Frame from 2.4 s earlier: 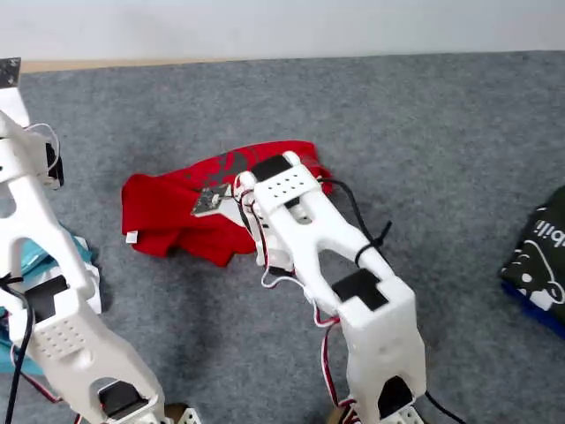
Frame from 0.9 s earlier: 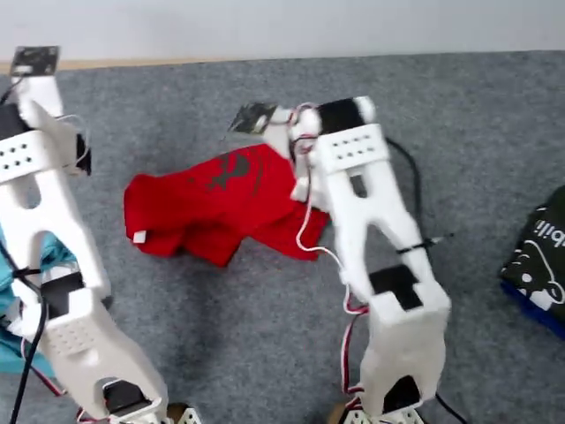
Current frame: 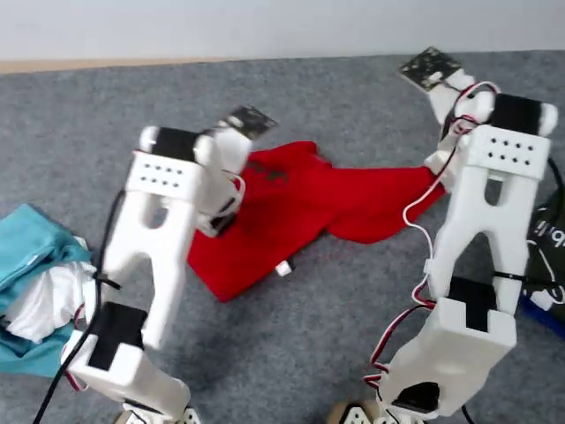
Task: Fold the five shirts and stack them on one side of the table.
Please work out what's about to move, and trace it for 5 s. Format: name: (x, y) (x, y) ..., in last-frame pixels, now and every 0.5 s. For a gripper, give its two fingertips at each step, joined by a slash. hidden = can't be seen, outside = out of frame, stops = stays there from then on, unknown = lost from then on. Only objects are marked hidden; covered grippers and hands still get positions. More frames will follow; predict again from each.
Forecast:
red t-shirt: (290, 210) (291, 210) (291, 211) (291, 212) (293, 202) (296, 187) (297, 183) (303, 215) (300, 272) (307, 291) (316, 254)
left gripper: (221, 235)/(203, 223) (247, 288)/(229, 272) (254, 305)/(233, 281) (247, 302)/(232, 284) (237, 252)/(231, 248) (214, 162)/(207, 159) (149, 86)/(141, 83) (27, 115)/(17, 107) (4, 189)/(2, 180) (23, 230)/(11, 221) (98, 179)/(92, 170)
right gripper: (444, 178)/(449, 175) (449, 179)/(455, 175) (449, 180)/(455, 177) (449, 182)/(455, 178) (454, 176)/(459, 173) (471, 161)/(477, 158) (505, 148)/(512, 143) (563, 152)/(563, 148) (563, 181)/(563, 179) (563, 203)/(563, 201) (530, 143)/(533, 140)

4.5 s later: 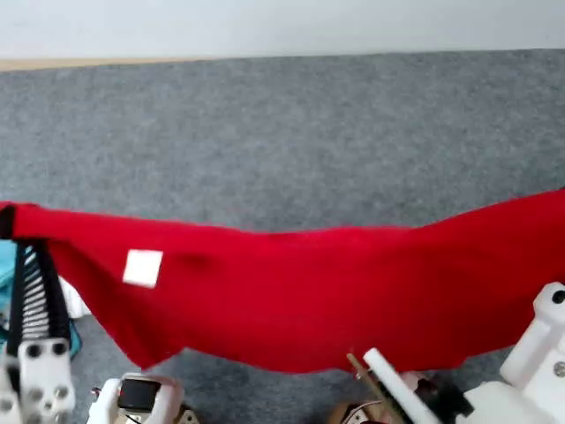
red t-shirt: (307, 291) (316, 254) (320, 222) (311, 205) (303, 185) (309, 199) (315, 214) (318, 227) (319, 234) (320, 238) (320, 238)
left gripper: (23, 230)/(11, 221) (98, 179)/(92, 170) (163, 132)/(161, 123) (182, 98)/(179, 92) (186, 84)/(182, 79) (177, 128)/(173, 123) (169, 171)/(165, 167) (166, 204)/(162, 200) (169, 227)/(164, 223) (180, 252)/(174, 250) (181, 253)/(175, 251)
right gripper: (563, 203)/(563, 201) (530, 143)/(533, 140) (490, 89)/(496, 84) (437, 57)/(443, 52) (412, 34)/(419, 31) (413, 65)/(420, 61) (415, 96)/(421, 92) (418, 143)/(425, 139) (423, 187)/(429, 184) (429, 244)/(435, 240) (433, 249)/(439, 246)

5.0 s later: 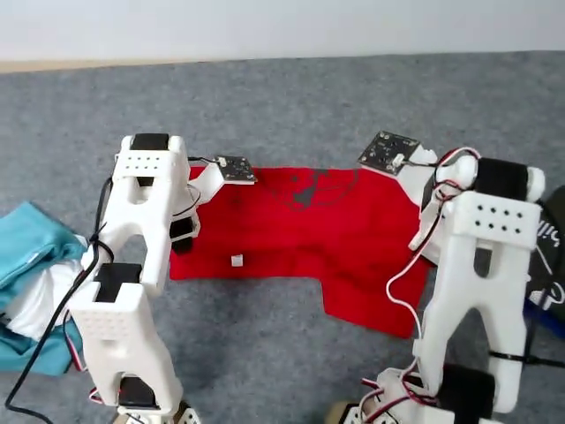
left gripper: (181, 253)/(175, 251) (181, 256)/(175, 254) (181, 256)/(175, 254) (185, 258)/(179, 256) (190, 259)/(183, 258) (192, 257)/(185, 255) (193, 256)/(186, 255) (198, 255)/(185, 251) (203, 258)/(185, 252) (205, 267)/(189, 260) (207, 276)/(192, 269)
right gripper: (433, 249)/(439, 246) (424, 286)/(430, 283) (422, 297)/(428, 292) (422, 293)/(432, 287) (424, 287)/(437, 278) (425, 283)/(440, 272) stops

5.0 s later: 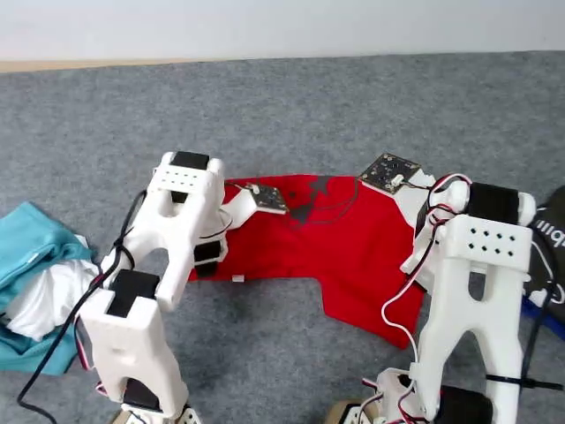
left gripper: (207, 276)/(192, 269) (191, 246)/(174, 239) (179, 223)/(161, 216) (182, 227)/(161, 217) (182, 230)/(161, 218) (175, 230)/(157, 219) (167, 230)/(153, 220) (164, 228)/(151, 220) stops
right gripper: (425, 283)/(440, 272) (410, 269)/(426, 258) (397, 257)/(413, 247) (388, 254)/(404, 244) (383, 254)/(398, 243) (388, 263)/(403, 253) (394, 272)/(407, 263) (378, 273)/(390, 265) (346, 269)/(358, 262) (360, 271)/(371, 264) (342, 224)/(353, 218)

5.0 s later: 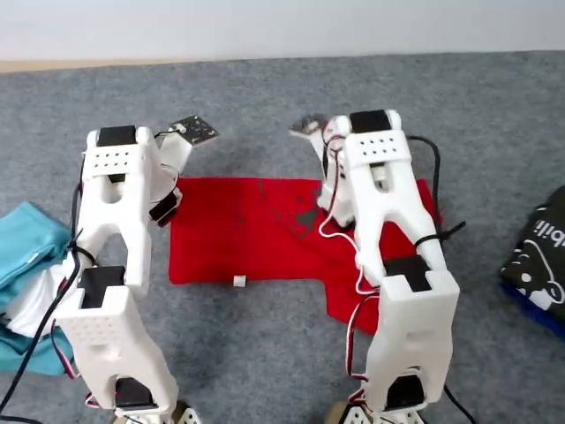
red t-shirt: (320, 245) (320, 245) (320, 245) (320, 245) (320, 245) (320, 245) (320, 245) (319, 244) (316, 242) (310, 235) (303, 229)
left gripper: (163, 225)/(151, 217) (184, 198)/(171, 192) (286, 226)/(272, 217) (315, 283)/(306, 266) (342, 329)/(336, 306) (358, 332)/(350, 306) (363, 330)/(356, 305) (363, 330)/(359, 310) (366, 310)/(363, 304) (351, 281)/(348, 275) (337, 251)/(332, 246)
right gripper: (342, 224)/(353, 218) (369, 182)/(381, 176) (420, 155)/(438, 148) (463, 189)/(483, 181) (500, 218)/(521, 208) (508, 228)/(530, 217) (507, 232)/(529, 221) (506, 232)/(528, 222) stops

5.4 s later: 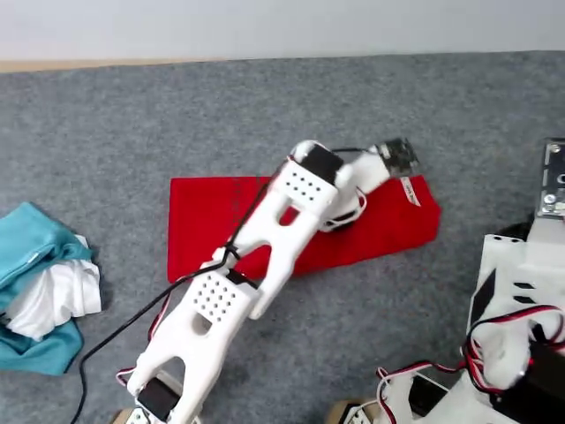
left gripper: (325, 228)/(320, 223) (326, 229)/(316, 221) (326, 230)/(312, 219) (333, 235)/(318, 223) (329, 219)/(314, 208) (280, 177)/(263, 170) (191, 146)/(171, 146) (168, 175)/(144, 174) (180, 207)/(157, 205) (187, 216)/(169, 214) (193, 225)/(181, 223)
right gripper: (503, 233)/(524, 225) (503, 233)/(524, 225) (503, 233)/(524, 225) (503, 233)/(524, 225) (501, 235)/(522, 228) (483, 241)/(503, 234) (444, 247)/(463, 241) (422, 251)/(441, 246) (418, 253)/(437, 248) stops

